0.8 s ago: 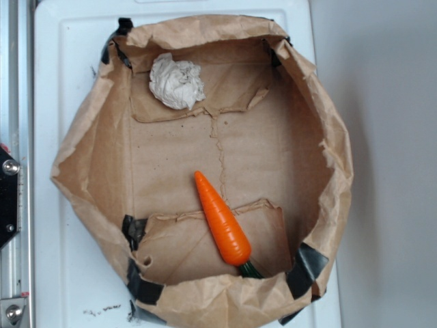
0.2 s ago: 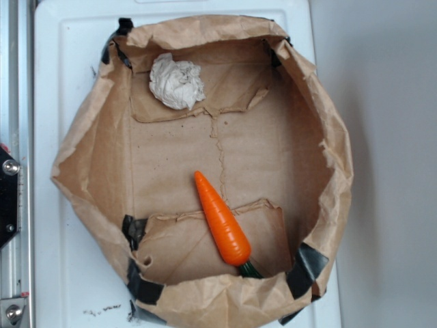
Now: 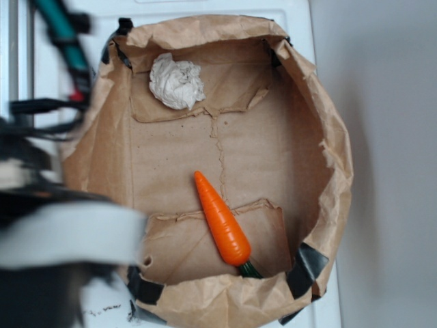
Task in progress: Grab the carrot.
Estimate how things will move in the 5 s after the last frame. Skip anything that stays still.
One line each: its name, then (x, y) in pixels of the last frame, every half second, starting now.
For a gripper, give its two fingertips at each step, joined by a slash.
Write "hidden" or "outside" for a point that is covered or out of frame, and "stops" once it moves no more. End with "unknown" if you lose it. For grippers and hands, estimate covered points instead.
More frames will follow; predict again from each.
black robot gripper: (17, 249)/(75, 202) (111, 232)/(171, 178) (172, 222)/(236, 164) (182, 224)/(252, 169) (188, 236)/(263, 195) (192, 230)/(259, 203) (191, 237)/(254, 210) (189, 243)/(250, 217) (191, 244)/(247, 219) (200, 242)/(242, 224) (211, 242)/(241, 230)

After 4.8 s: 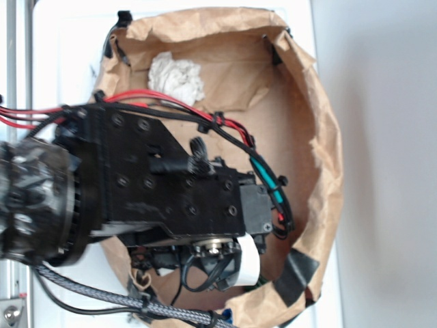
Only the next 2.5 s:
black robot gripper: (208, 241)/(238, 229) (214, 244)/(244, 232) (220, 247)/(250, 235) (226, 242)/(256, 230) (231, 206)/(265, 191) (236, 178)/(272, 161)

